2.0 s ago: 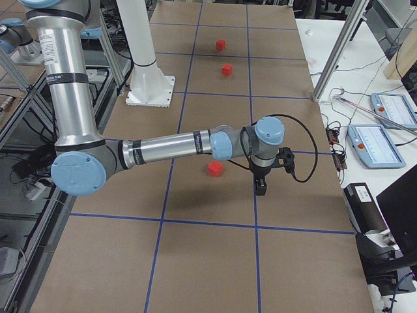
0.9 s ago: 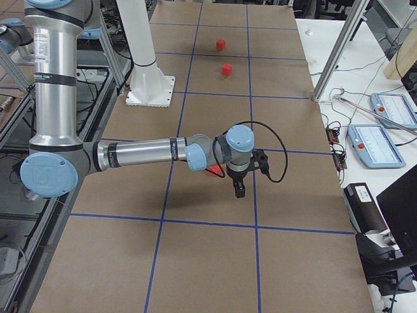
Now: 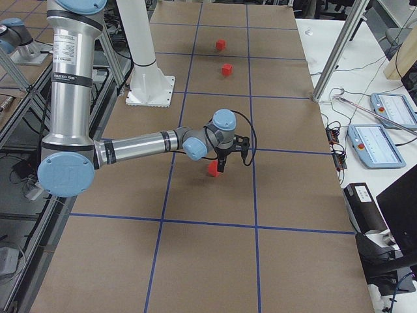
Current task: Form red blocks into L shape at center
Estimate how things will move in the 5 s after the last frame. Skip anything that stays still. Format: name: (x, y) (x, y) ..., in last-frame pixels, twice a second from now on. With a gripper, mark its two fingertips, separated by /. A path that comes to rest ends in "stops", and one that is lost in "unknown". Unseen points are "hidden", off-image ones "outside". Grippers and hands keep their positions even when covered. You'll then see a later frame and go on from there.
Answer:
red block: (215, 168) (215, 168) (215, 168) (216, 168) (216, 167) (218, 160) (224, 123) (227, 100) (226, 90) stops
robot's right gripper: (224, 153)/(222, 170) (223, 151)/(217, 166) (220, 155)/(211, 169) (219, 160)/(209, 172) (218, 162)/(210, 173) (219, 154)/(214, 162) (228, 114)/(224, 121) (226, 88)/(223, 95) (226, 82)/(225, 89) (229, 84)/(228, 90) (231, 86)/(230, 91)

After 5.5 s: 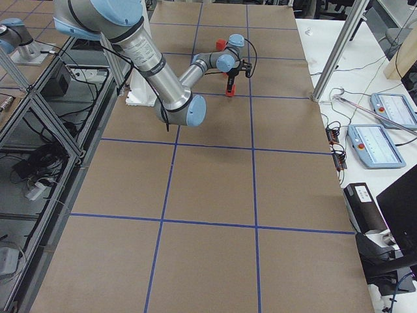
robot's left gripper: outside/(228, 1) outside/(228, 1) outside/(228, 1) outside/(228, 1) (234, 1)/(233, 4) (238, 15)/(237, 18) (231, 41)/(228, 45) (227, 56)/(222, 63) (228, 59)/(223, 66) (229, 63)/(224, 70) (230, 64)/(225, 71)
robot's right gripper: (230, 86)/(229, 92) (230, 87)/(229, 92) (229, 88)/(228, 93) (229, 86)/(228, 94) (233, 77)/(232, 88) (230, 93)/(228, 105) (231, 117)/(231, 132) (231, 124)/(231, 139) stops

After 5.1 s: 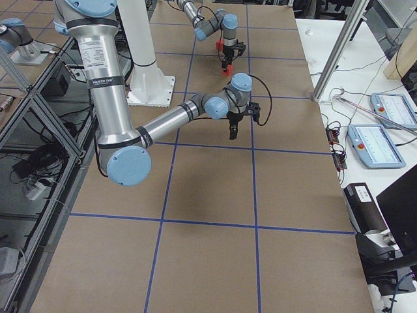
robot's left gripper: (229, 64)/(225, 71) (230, 66)/(227, 71) (237, 64)/(235, 69) (246, 72)/(244, 78) (247, 81)/(246, 87) (244, 85)/(243, 91) (241, 87)/(240, 93) stops

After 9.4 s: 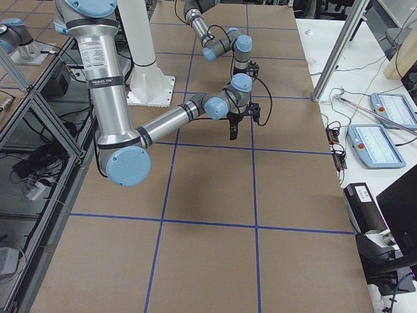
robot's left gripper: (237, 88)/(236, 94) (237, 83)/(236, 93) (231, 69)/(229, 77) (229, 45)/(226, 52) (233, 32)/(227, 38) (233, 32)/(227, 39) (232, 35)/(227, 41) (228, 41)/(223, 47) (227, 41)/(222, 47) stops

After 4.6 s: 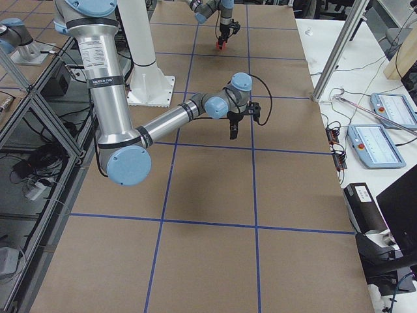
red block: (221, 45) (221, 45) (220, 45) (225, 49) (230, 54) (233, 62) (236, 70) (237, 75) (237, 76) hidden hidden
robot's left gripper: (225, 42)/(220, 48) (224, 43)/(220, 48) (223, 44)/(220, 48) (227, 47)/(225, 50) (232, 52)/(232, 57) (235, 63)/(238, 68) (236, 69)/(243, 72) (234, 75)/(241, 77) (233, 79)/(241, 80) stops

